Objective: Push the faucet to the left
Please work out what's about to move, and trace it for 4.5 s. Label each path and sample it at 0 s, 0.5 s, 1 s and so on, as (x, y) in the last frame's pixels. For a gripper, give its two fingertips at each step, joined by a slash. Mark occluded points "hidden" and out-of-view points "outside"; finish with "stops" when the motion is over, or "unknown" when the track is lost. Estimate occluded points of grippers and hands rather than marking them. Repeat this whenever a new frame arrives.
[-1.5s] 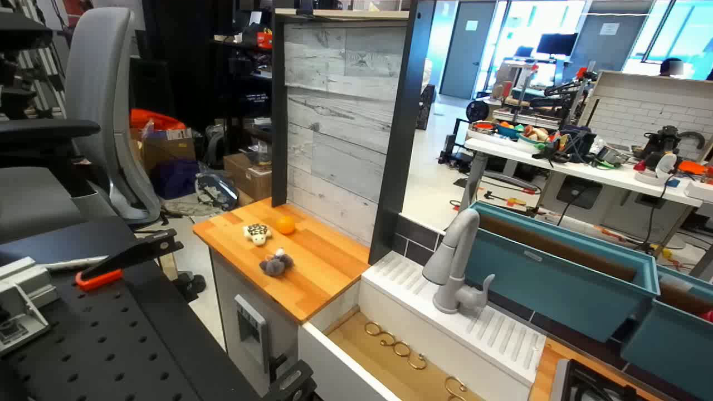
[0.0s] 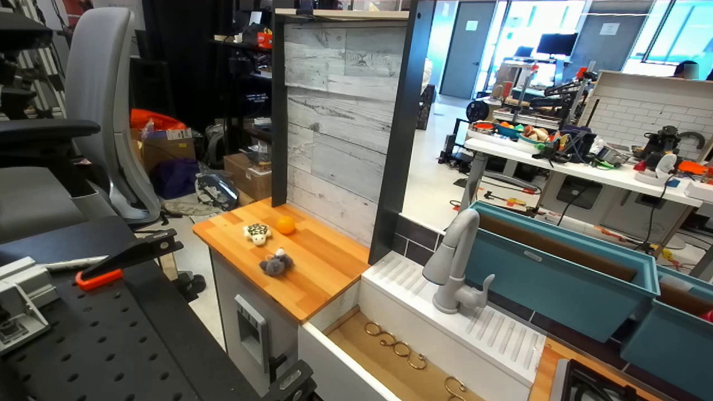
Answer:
black robot gripper: outside outside (392, 189)/(451, 219) (401, 229)/(453, 263) (409, 251)/(460, 286) (419, 251)/(468, 280) (403, 251)/(450, 280) (349, 238)/(390, 264) (324, 218)/(364, 242) (284, 254)/(332, 279)

